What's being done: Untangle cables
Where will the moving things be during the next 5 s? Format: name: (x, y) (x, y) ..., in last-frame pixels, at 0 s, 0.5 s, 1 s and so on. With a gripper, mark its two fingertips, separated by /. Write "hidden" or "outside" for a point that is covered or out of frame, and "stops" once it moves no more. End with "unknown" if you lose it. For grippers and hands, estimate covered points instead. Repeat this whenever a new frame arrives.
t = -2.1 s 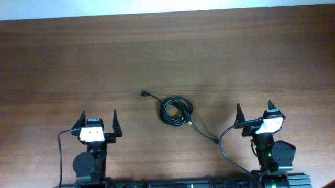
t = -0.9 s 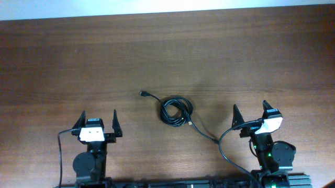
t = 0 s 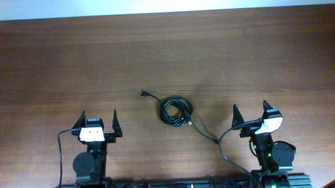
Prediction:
robot's left gripper: (86, 111)/(114, 110) (89, 110)/(118, 111) (93, 109)/(121, 112) (95, 109)/(122, 112) (94, 108)/(122, 111) (95, 108)/(123, 111) (101, 108)/(128, 113) (105, 108)/(131, 115) (106, 106)/(132, 115) (104, 99)/(130, 106) (106, 93)/(130, 96)

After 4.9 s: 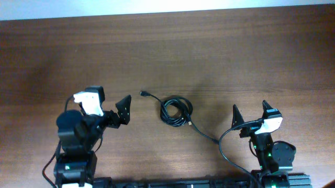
coiled black cable bundle: (176, 111) (176, 111) (176, 111) (176, 111) (176, 111) (176, 111) (177, 112) (174, 115) (171, 119) (170, 120) (169, 122)
robot's left gripper: (105, 94)/(130, 97) (126, 95)/(145, 102) (133, 100)/(148, 99) (138, 97)/(152, 95) (151, 107)/(162, 105) (150, 108)/(161, 105) (154, 108)/(166, 106) (158, 111)/(168, 110) (160, 112)/(161, 112) (162, 110)/(162, 111) (165, 111)/(166, 112)

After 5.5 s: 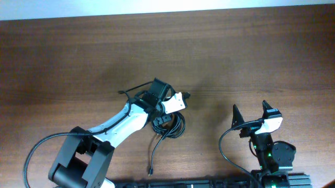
coiled black cable bundle: (169, 123) (169, 123) (169, 122) (169, 122) (168, 122) (168, 121) (169, 112) (166, 107) (163, 108) (164, 102) (164, 98)
robot's left gripper: (167, 110)/(168, 111) (164, 103)/(169, 114) (158, 78)/(178, 96) (144, 112)/(169, 114) (152, 124)/(160, 124) (158, 119)/(159, 119) (161, 108)/(162, 108) (156, 99)/(157, 99) (153, 102)/(154, 102) (150, 99)/(152, 99) (149, 96)/(150, 96)
robot's right gripper: (235, 105)/(262, 101) (235, 105)/(262, 101) (235, 105)/(262, 101) (235, 105)/(262, 101) (235, 105)/(262, 101) (235, 105)/(262, 101) (235, 105)/(262, 101) (235, 105)/(262, 101) (235, 105)/(262, 101) (228, 108)/(252, 102) (221, 115)/(226, 113)

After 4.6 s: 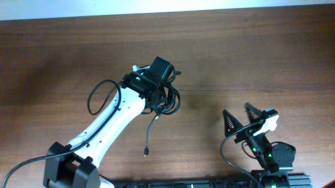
coiled black cable bundle: (164, 100) (163, 98) (165, 97) (171, 98) (178, 100) (185, 98) (189, 98) (186, 93) (197, 102) (196, 103) (190, 99)
robot's left gripper: (150, 99)/(152, 98) (149, 95)/(151, 95) (151, 93)/(152, 93) (162, 91)/(164, 92) (169, 92)/(170, 92) (177, 90)/(178, 91) (180, 90)/(182, 90) (175, 87)/(176, 87) (186, 95)/(188, 96) stops
robot's right gripper: (224, 111)/(243, 105) (221, 115)/(225, 114) (217, 102)/(227, 107) (209, 106)/(218, 113) (201, 110)/(208, 111) (202, 108)/(207, 109) (202, 107)/(206, 108) (201, 108)/(205, 108) (203, 107)/(203, 108) (204, 111)/(204, 111) (206, 112)/(206, 112)

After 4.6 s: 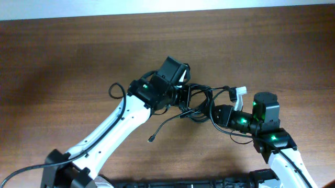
coiled black cable bundle: (196, 103) (189, 97) (178, 91) (171, 88) (184, 95) (183, 98) (181, 106) (187, 102) (191, 88) (184, 89) (172, 88)
robot's left gripper: (185, 95)/(187, 95) (184, 94)/(186, 94) (159, 78)/(161, 78) (154, 76)/(155, 76) (181, 87)/(182, 87) (163, 80)/(165, 81) (180, 92)/(181, 93) (181, 88)/(188, 98) (127, 86)/(154, 84) (160, 97)/(176, 94) (173, 96)/(173, 96)
robot's right gripper: (205, 111)/(205, 111) (207, 113)/(207, 113) (213, 118)/(213, 118) (211, 121)/(212, 122) (198, 105)/(201, 104) (201, 107)/(204, 103) (200, 105)/(204, 97) (196, 100)/(196, 100) (204, 85)/(204, 85) (199, 86)/(199, 86) (192, 88)/(192, 89)

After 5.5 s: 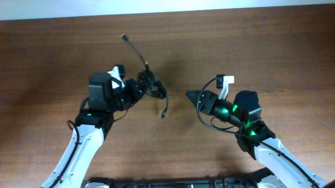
coiled black cable bundle: (151, 85) (158, 85) (164, 85) (171, 86) (171, 79) (172, 78) (181, 84) (172, 87) (160, 99) (165, 101) (173, 99)
robot's left gripper: (147, 85)/(148, 85) (150, 86)/(150, 85) (160, 90)/(160, 90) (170, 92)/(170, 92) (176, 92)/(177, 91) (181, 91)/(181, 91) (180, 93)/(180, 93) (166, 83)/(166, 83) (160, 99)/(160, 98) (168, 93)/(168, 93) (173, 96)/(173, 95)
robot's right gripper: (187, 93)/(190, 94) (172, 106)/(177, 110) (173, 98)/(178, 105) (181, 91)/(185, 100) (187, 82)/(190, 91) (185, 79)/(192, 85) (195, 84)/(200, 86) (194, 98)/(197, 100) (192, 102)/(195, 103) (178, 109)/(191, 102) (179, 109)/(192, 98)

